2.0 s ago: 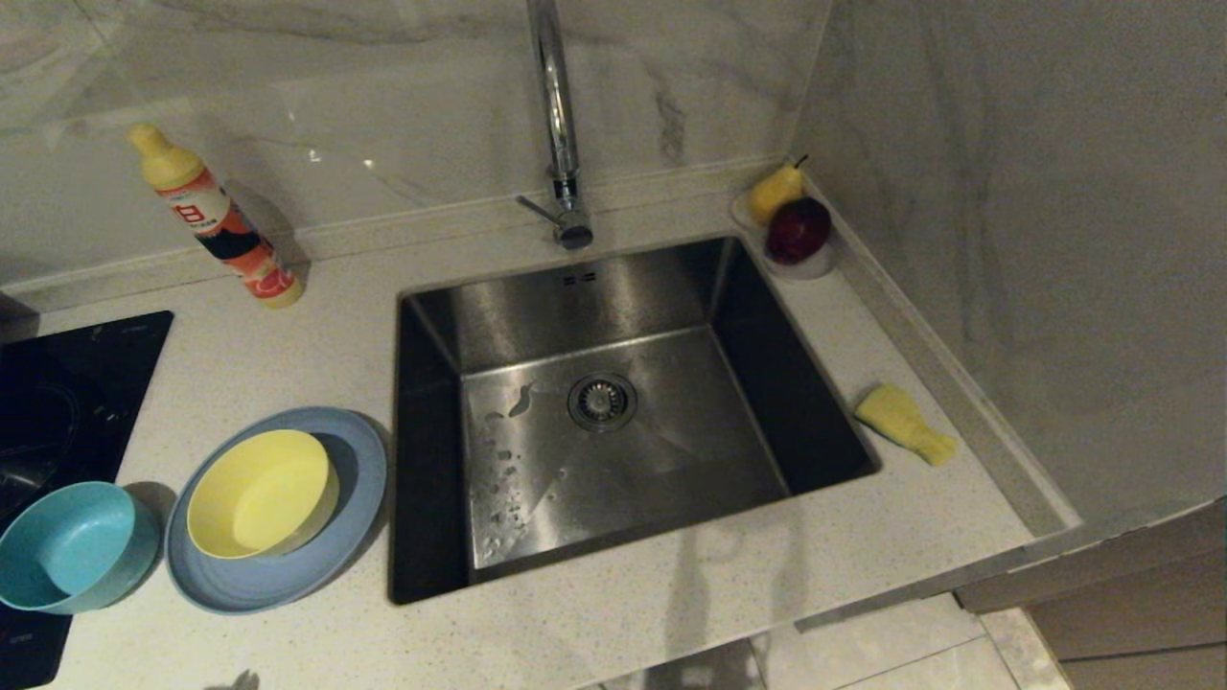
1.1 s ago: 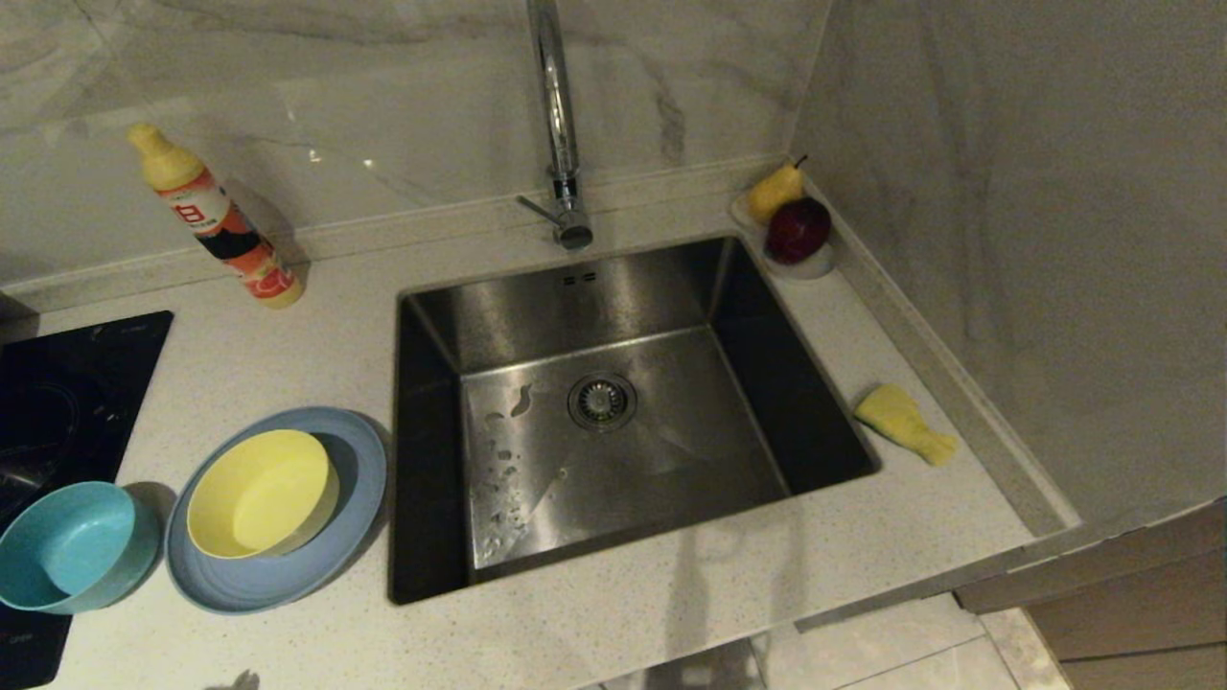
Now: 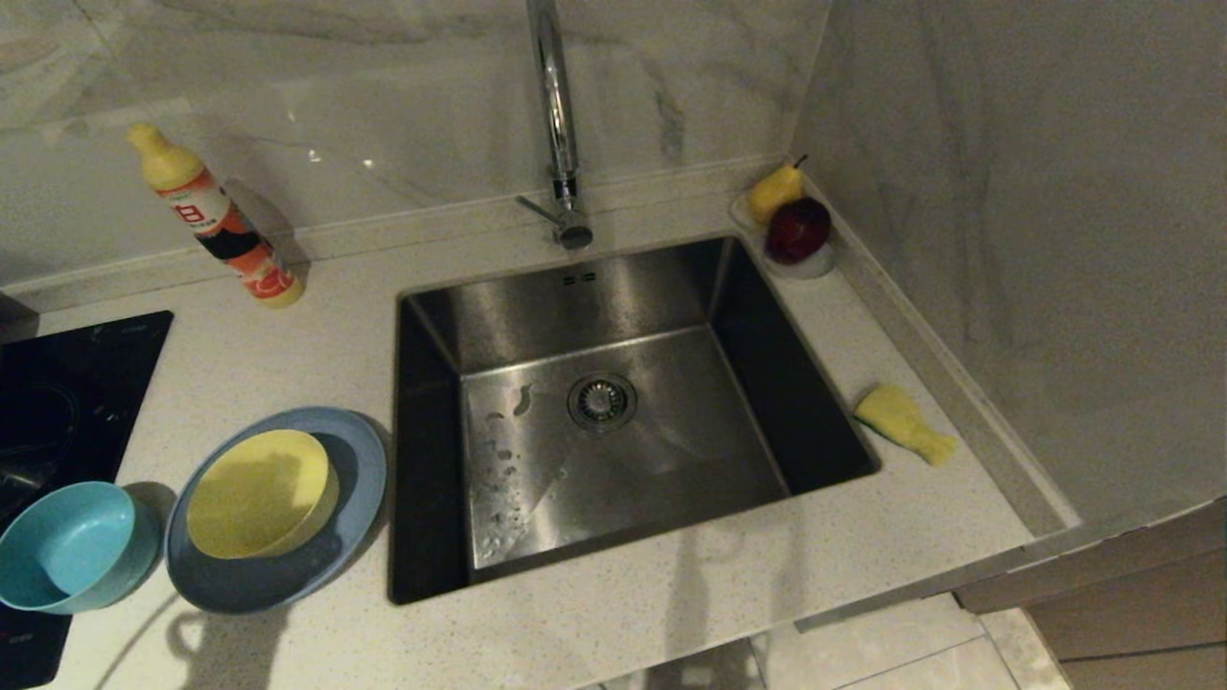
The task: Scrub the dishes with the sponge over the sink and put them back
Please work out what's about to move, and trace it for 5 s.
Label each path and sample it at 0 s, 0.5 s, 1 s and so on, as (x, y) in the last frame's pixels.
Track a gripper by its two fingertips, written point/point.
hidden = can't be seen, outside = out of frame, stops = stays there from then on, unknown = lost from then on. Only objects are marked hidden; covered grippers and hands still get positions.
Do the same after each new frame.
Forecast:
robot's left gripper: outside (147, 262)/(148, 261) (248, 254)/(249, 253) (238, 262)/(277, 251) (202, 263)/(276, 239) (200, 262)/(284, 233) (196, 243)/(282, 213) (190, 248)/(275, 218) (195, 249)/(278, 219) (203, 251)/(284, 221) (209, 258)/(288, 229)

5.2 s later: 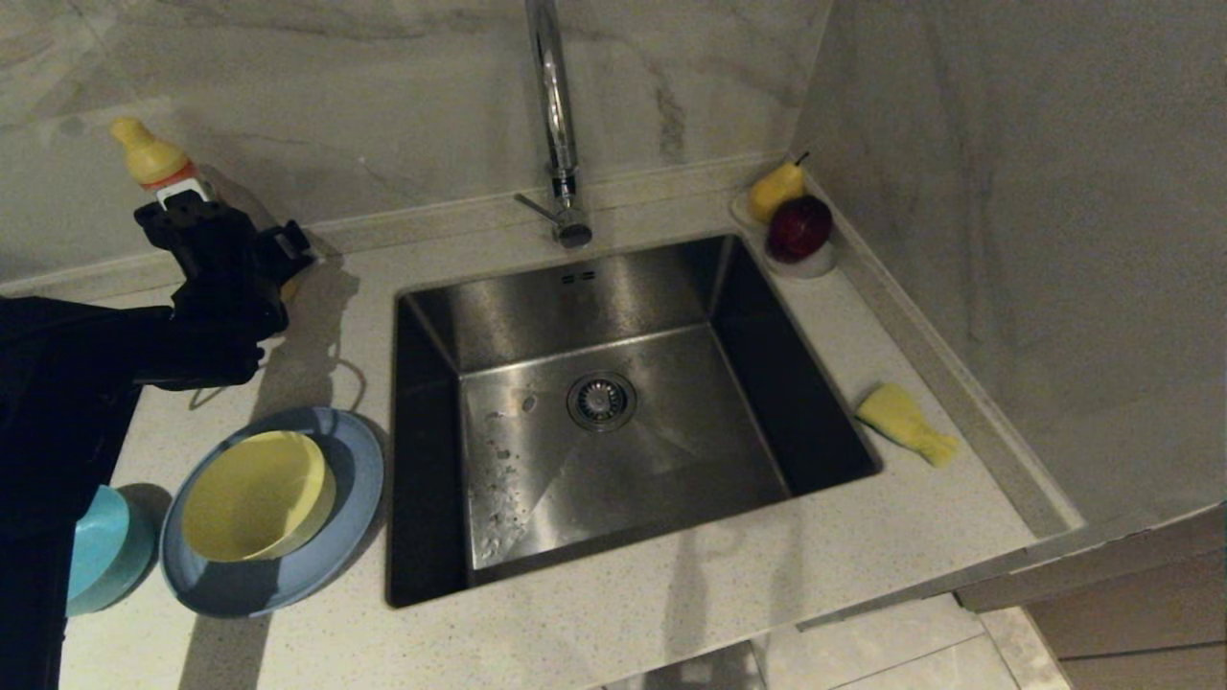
dish soap bottle: (213, 220) (225, 213) (213, 199) (127, 130) (58, 96) (87, 83) (117, 70) (147, 26) (236, 8) (435, 20) (631, 67)
robot's left gripper: (207, 254)/(287, 225) (229, 246)/(268, 231) (218, 234)/(258, 219) (133, 170)/(184, 152) (28, 127)/(96, 106) (25, 85)/(109, 74) (134, 72)/(215, 72) outside/(262, 14) outside outside (623, 29)/(697, 92)

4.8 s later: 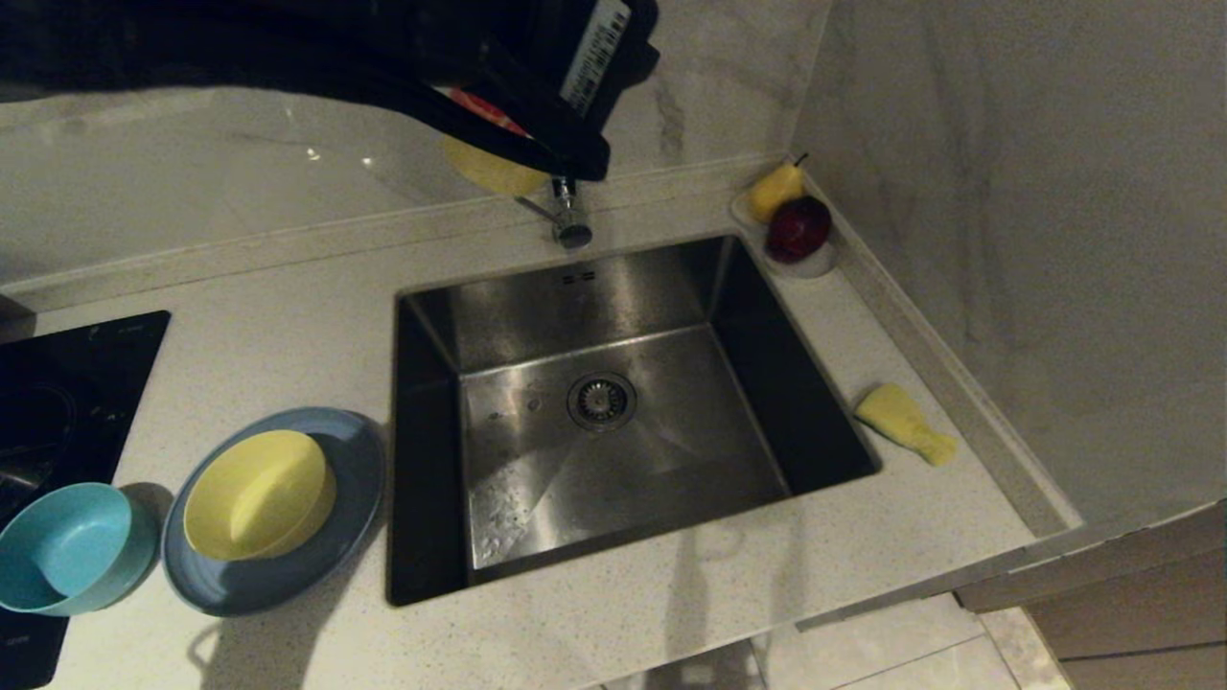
dish soap bottle: (566, 38) (732, 109) (849, 194) (885, 305) (859, 372) (845, 392) (836, 401) (828, 407) (824, 398) (813, 404) (803, 407)
robot's left gripper: outside/(641, 45) (679, 96)/(744, 157) (763, 219)/(811, 275) (789, 301)/(827, 351) (777, 357)/(804, 404) (764, 370)/(785, 416) (758, 371)/(773, 417) (758, 373)/(765, 420) (752, 352)/(755, 397) (745, 360)/(744, 404) (740, 368)/(738, 410)

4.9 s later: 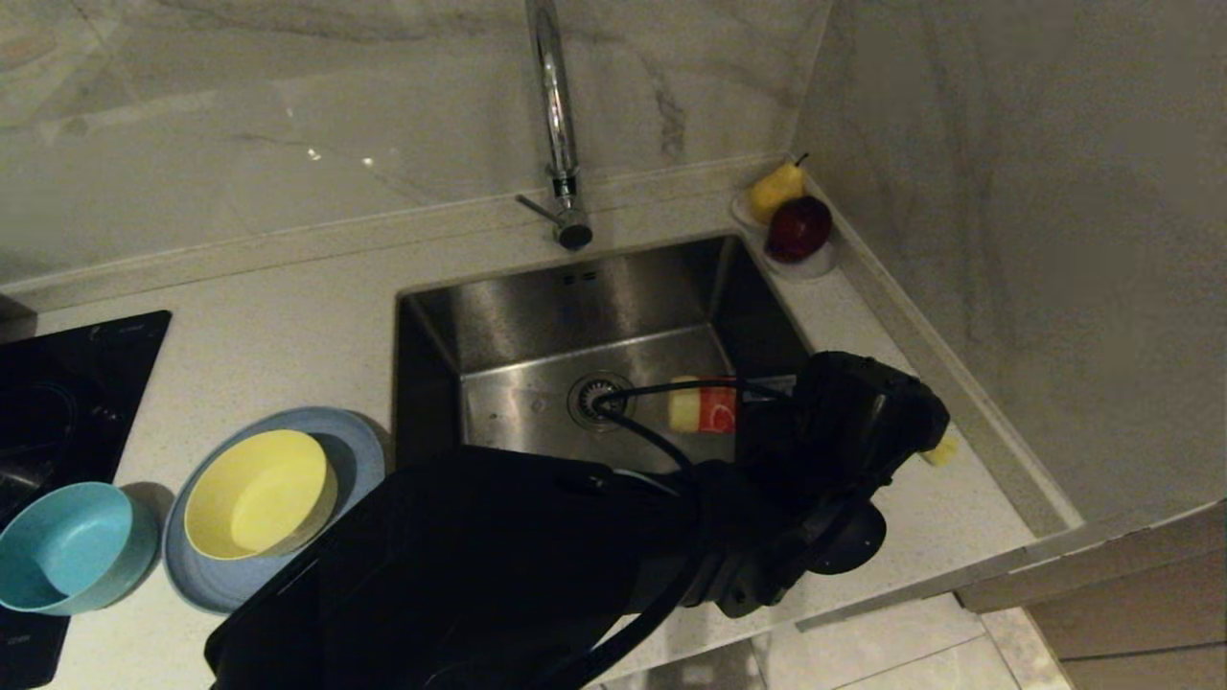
dish soap bottle: (805, 406) (797, 410) (789, 414) (782, 413) (777, 405) (772, 397) stops
robot's left gripper: (742, 364)/(741, 407) (733, 369)/(732, 410) (729, 376)/(727, 416) (727, 379)/(725, 419) (717, 368)/(716, 406) (714, 357)/(714, 395) (722, 355)/(720, 393) (729, 349)/(725, 388) (731, 353)/(726, 391) stops

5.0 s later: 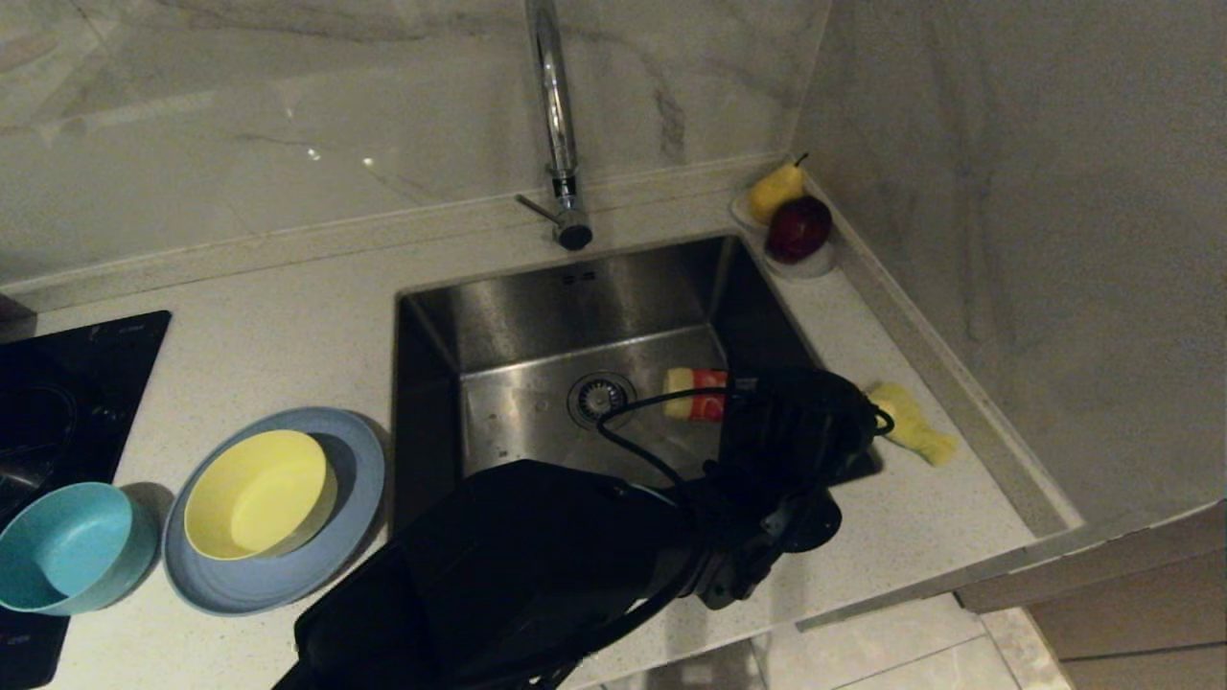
dish soap bottle: (780, 395) (778, 374) (778, 346) (765, 240) (700, 86) hidden hidden hidden hidden hidden (73, 207)
robot's left gripper: (733, 359)/(729, 396) (733, 355)/(730, 392) (727, 309)/(732, 348) (705, 211)/(728, 255) (657, 49)/(715, 93) outside outside outside outside outside/(9, 139) (45, 248)/(106, 228)

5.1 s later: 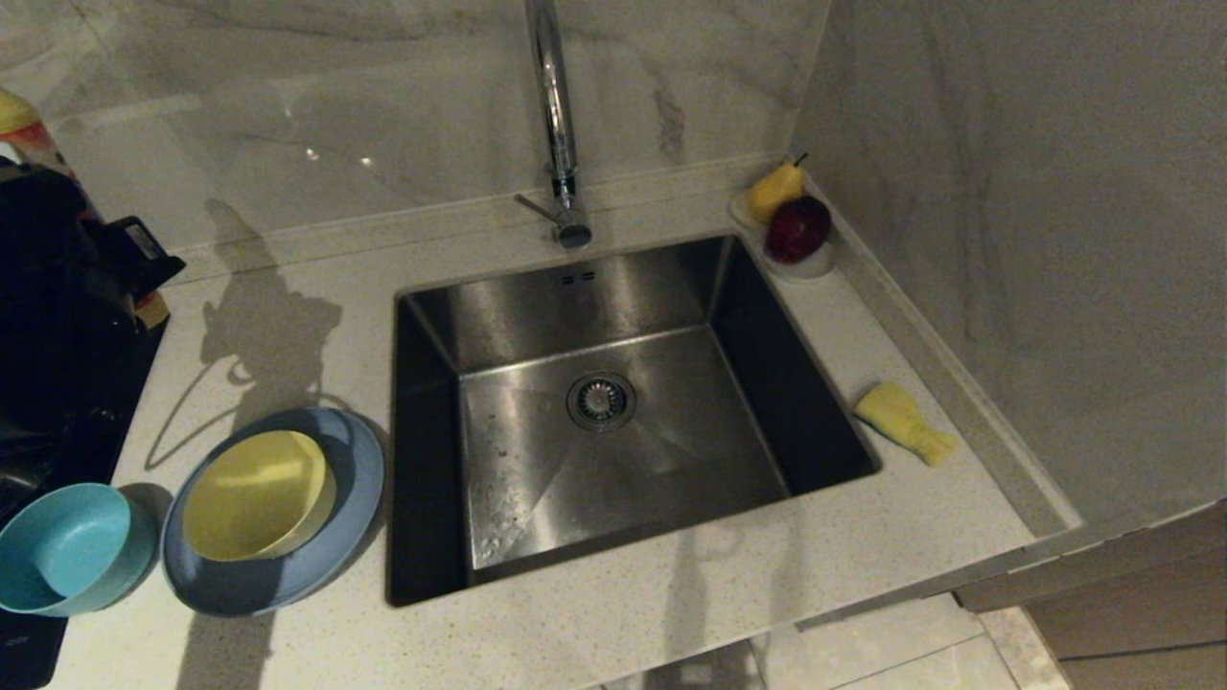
dish soap bottle: (73, 207) (156, 226) (209, 237) (219, 237) (220, 239) (213, 243) stops
robot's left gripper: (58, 253)/(117, 233) (164, 278)/(212, 258) (200, 282)/(242, 262) (200, 268)/(241, 248) (208, 274)/(247, 253) (203, 276)/(246, 254) (177, 267)/(245, 229) (93, 196)/(184, 146) outside/(41, 32) (3, 95)/(5, 94) outside

